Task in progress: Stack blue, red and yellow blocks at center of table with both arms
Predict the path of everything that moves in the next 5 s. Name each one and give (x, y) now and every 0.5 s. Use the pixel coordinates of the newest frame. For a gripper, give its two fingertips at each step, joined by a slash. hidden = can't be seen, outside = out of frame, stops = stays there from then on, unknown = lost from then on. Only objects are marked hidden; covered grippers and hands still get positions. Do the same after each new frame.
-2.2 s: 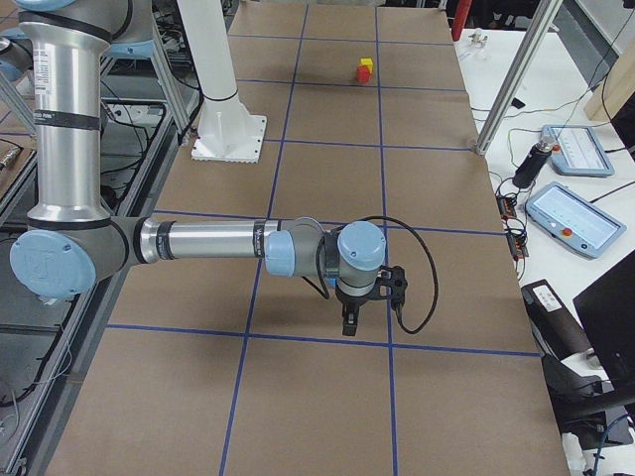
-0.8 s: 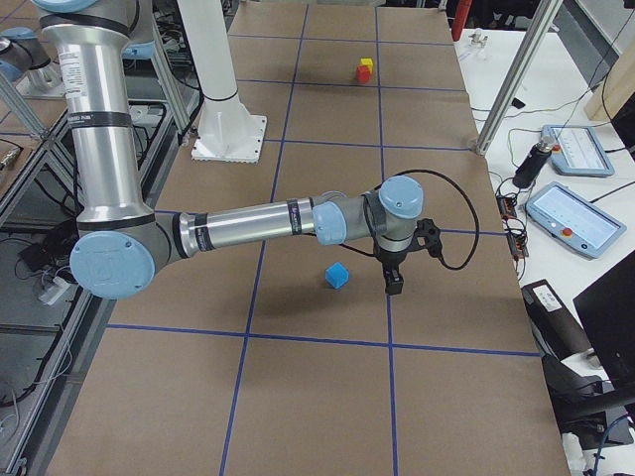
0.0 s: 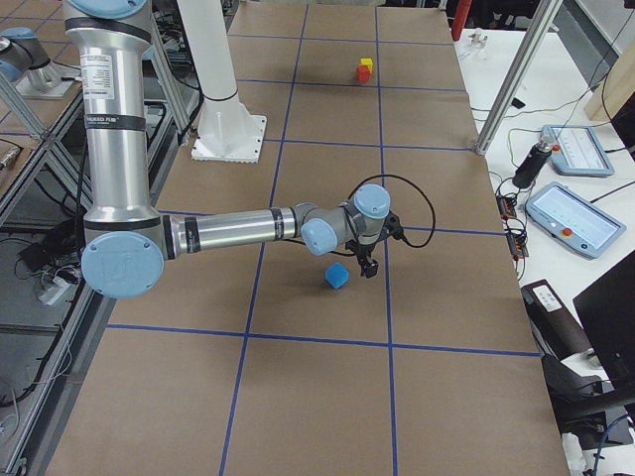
blue block: (336, 276) (336, 276) (336, 276) (351, 253) (368, 227) (385, 201) (380, 173) (372, 146) (366, 133) (362, 139) (361, 141)
robot's right gripper: (349, 249)/(363, 273) (335, 255)/(348, 279) (328, 260)/(342, 283) (332, 263)/(343, 283) (348, 255)/(356, 268) (383, 198)/(390, 211) (380, 145)/(381, 156) (371, 128)/(370, 138) (366, 128)/(366, 137) (362, 133)/(362, 142) (363, 128)/(364, 144)

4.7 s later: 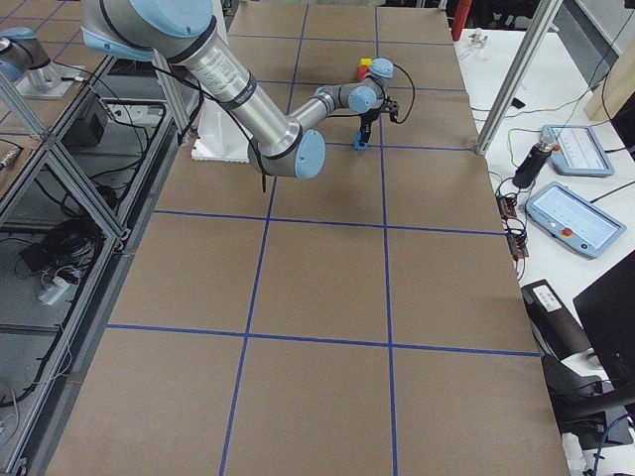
robot's left gripper: outside outside outside/(367, 6) (361, 26)/(364, 35) (357, 53)/(363, 62) (357, 62)/(363, 72) (355, 64)/(360, 75) (355, 65)/(359, 76) stops
robot's right gripper: (361, 133)/(361, 144) (369, 123)/(369, 139) (385, 120)/(384, 137) (396, 136)/(397, 155) (400, 142)/(402, 161) (399, 147)/(402, 166) stops

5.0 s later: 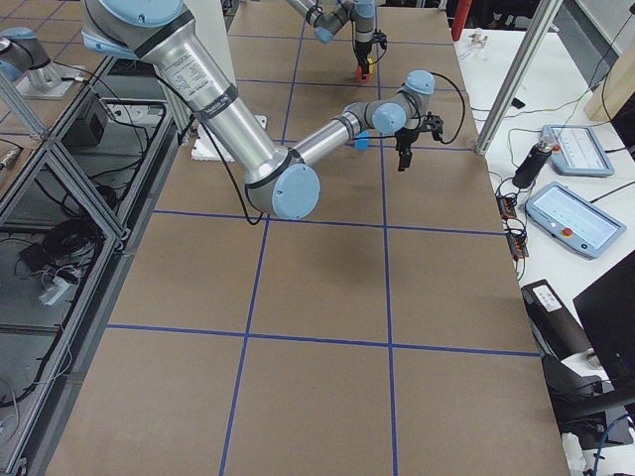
red block: (363, 74) (367, 69) (371, 64) (375, 68) (375, 90) (371, 103) (367, 115) (365, 124) (364, 129) stops
robot's left gripper: (359, 68)/(362, 78) (361, 69)/(363, 77) (366, 59)/(368, 66) (374, 61)/(376, 68) (373, 89)/(373, 97) (367, 102)/(364, 110) (367, 112)/(365, 120) (366, 122)/(364, 130) stops
robot's right gripper: (398, 151)/(401, 170) (397, 152)/(400, 171) (397, 152)/(400, 171) (399, 150)/(402, 169) (402, 155)/(404, 175) (409, 168)/(410, 189) (414, 191)/(417, 214) (413, 201)/(417, 225) stops

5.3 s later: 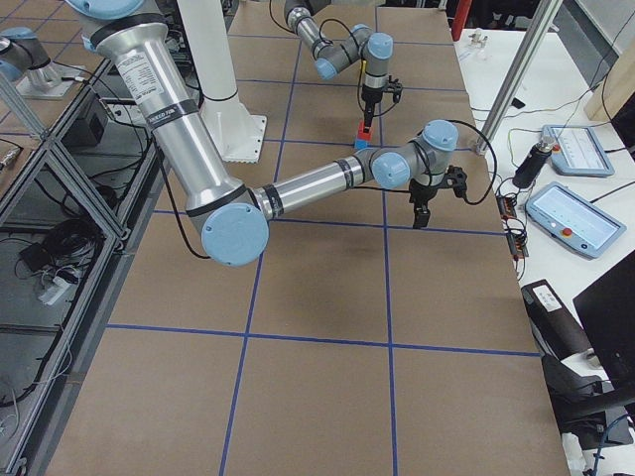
robot's left gripper: (368, 118)/(366, 131) (374, 84)/(374, 96) (378, 42)/(380, 54) (373, 36)/(379, 47) (378, 47)/(387, 56) (374, 51)/(381, 60) (365, 53)/(372, 63) (362, 57)/(369, 67) stops

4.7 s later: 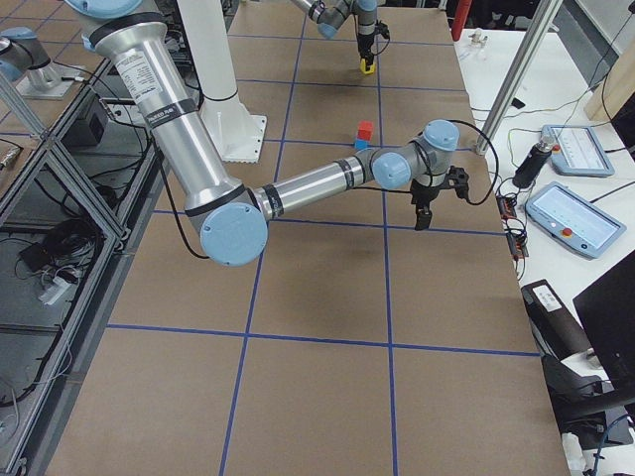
yellow block: (367, 65) (373, 61) (378, 60) (374, 85) (370, 106) (369, 112) (368, 117) stops
robot's left gripper: (361, 61)/(366, 70) (366, 55)/(369, 61) (373, 58)/(373, 66) (360, 86)/(358, 94) (368, 104)/(366, 112) (367, 110)/(365, 119) (364, 114)/(362, 122) stops

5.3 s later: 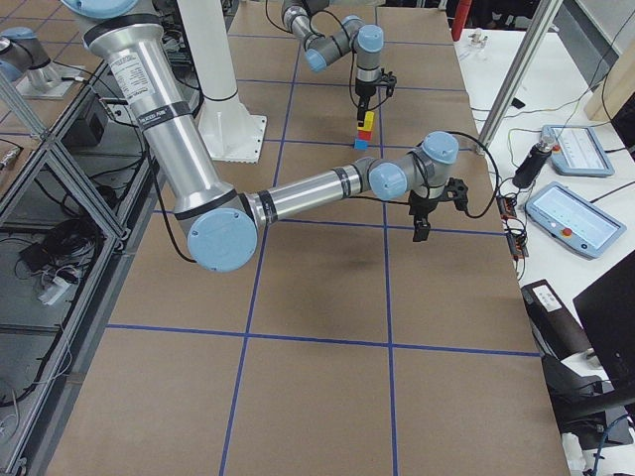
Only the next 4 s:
robot's left gripper: (364, 113)/(360, 126) (371, 102)/(368, 116) (382, 51)/(379, 63) (382, 3)/(378, 15) outside outside outside outside outside
robot's right gripper: (412, 215)/(416, 240) (414, 214)/(418, 239) (417, 216)/(421, 241) (418, 235)/(421, 260) (406, 269)/(410, 299) (380, 301)/(383, 335) (368, 308)/(369, 343) (371, 296)/(370, 332) (370, 295)/(368, 330)

